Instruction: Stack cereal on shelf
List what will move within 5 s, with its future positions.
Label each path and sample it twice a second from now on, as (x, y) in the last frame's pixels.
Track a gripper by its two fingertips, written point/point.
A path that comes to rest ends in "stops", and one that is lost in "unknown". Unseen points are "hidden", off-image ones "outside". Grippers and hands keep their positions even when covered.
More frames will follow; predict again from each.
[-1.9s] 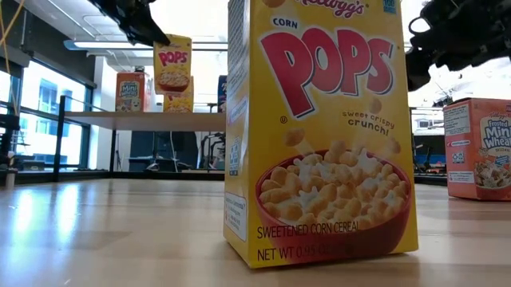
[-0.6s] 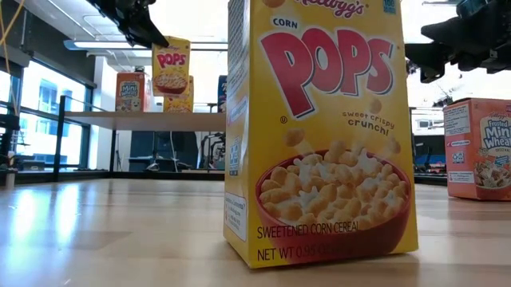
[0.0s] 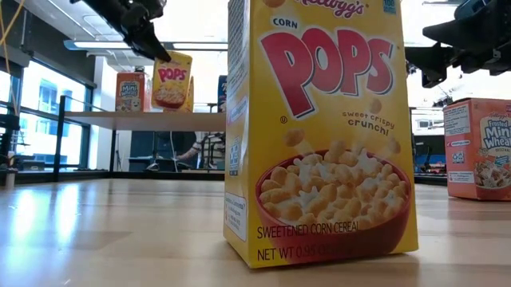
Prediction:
yellow Corn Pops cereal box: (172, 80) (172, 82) (173, 81) (173, 84) (172, 87) (172, 89) (172, 89) (172, 89) stops
robot's left gripper: (170, 64)/(170, 61) (170, 67)/(170, 64) (171, 65)/(171, 62) (173, 73)/(173, 70) (169, 75)/(169, 72) (169, 75)/(169, 71) (161, 60)/(162, 56) (148, 65)/(149, 61) (158, 76)/(159, 73) (154, 73)/(157, 69) (161, 47)/(166, 38)

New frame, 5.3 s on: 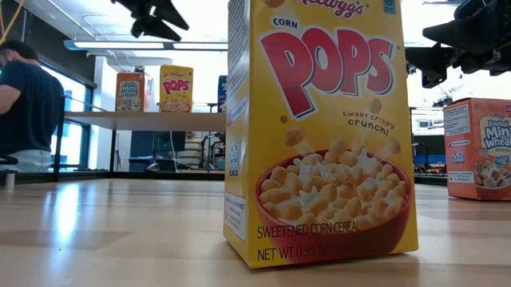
robot's left gripper: (181, 40)/(189, 30) (202, 56)/(214, 47) (209, 67)/(222, 60) (202, 71)/(217, 65) (193, 74)/(209, 69) (174, 78)/(191, 75) (166, 81)/(183, 80) (164, 82)/(181, 81) (165, 73)/(182, 71) (190, 47)/(203, 39) (195, 32)/(204, 20)

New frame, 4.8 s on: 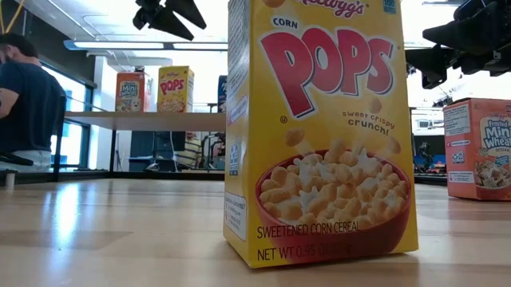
robot's left gripper: (194, 38)/(205, 28) (194, 22)/(201, 3) (201, 3)/outside (202, 3)/outside (201, 3)/outside (201, 5)/outside (201, 5)/outside (201, 10)/outside stops
robot's right gripper: (416, 50)/(396, 67) (416, 50)/(396, 67) (416, 43)/(396, 62) outside/(410, 5) outside outside/(407, 9) (427, 38)/(417, 54) (477, 49)/(452, 68) (489, 73)/(460, 85) (494, 97)/(463, 105) (491, 119)/(460, 120)

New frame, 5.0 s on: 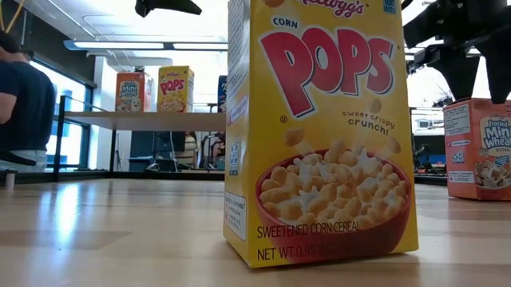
robot's left gripper: (202, 12)/outside (202, 12)/outside (202, 11)/outside (204, 23)/(216, 3) (205, 21)/(216, 2) (222, 6)/outside (246, 10)/outside (263, 23)/(271, 6) (280, 31)/(290, 13) (282, 29)/(291, 10) (283, 25)/(293, 7)
robot's right gripper: (491, 119)/(460, 120) (493, 131)/(461, 129) (492, 130)/(467, 129) (492, 129)/(467, 129) (437, 89)/(421, 94) (367, 30)/(357, 42) (337, 32)/(330, 42) (334, 32)/(329, 41) (323, 20)/(318, 30) (309, 8)/(305, 19) outside/(297, 11)

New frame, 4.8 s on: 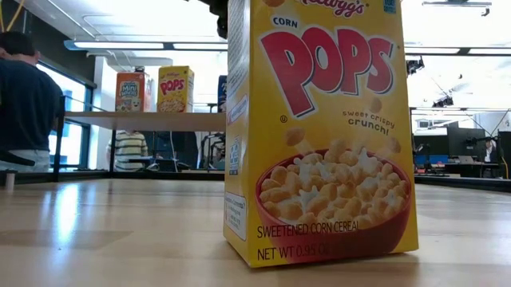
orange Mini-Wheats cereal box: hidden hidden hidden hidden hidden hidden hidden (226, 0) (218, 1) (209, 1) (204, 1)
robot's left gripper: (282, 28)/(292, 10) (286, 20)/(292, 5) (287, 19)/(292, 5) (287, 19)/(292, 6) (287, 20)/(292, 6) (283, 15)/(288, 1) outside outside outside outside outside
robot's right gripper: outside/(297, 12) outside/(297, 11) outside/(298, 10) outside/(301, 11) outside/(299, 14) outside/(319, 8) outside outside/(391, 1) (410, 19)/(395, 40) (434, 20)/(406, 47) (440, 43)/(410, 68)

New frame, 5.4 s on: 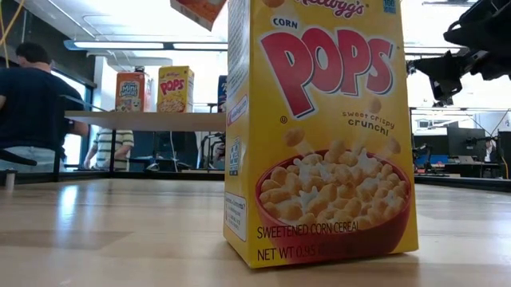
orange Mini-Wheats cereal box: (201, 0) (193, 3) (180, 3) (161, 12) (138, 30) (117, 54) (107, 63) (111, 74) (114, 82) stops
robot's left gripper: outside outside outside (161, 6)/outside (134, 27)/(138, 19) (109, 53)/(116, 48) (99, 60)/(110, 57) (104, 70)/(118, 70) (107, 80)/(121, 80) (104, 80)/(124, 80) (107, 69)/(127, 68)
robot's right gripper: (436, 54)/(409, 77) (434, 61)/(408, 83) (434, 64)/(408, 85) stops

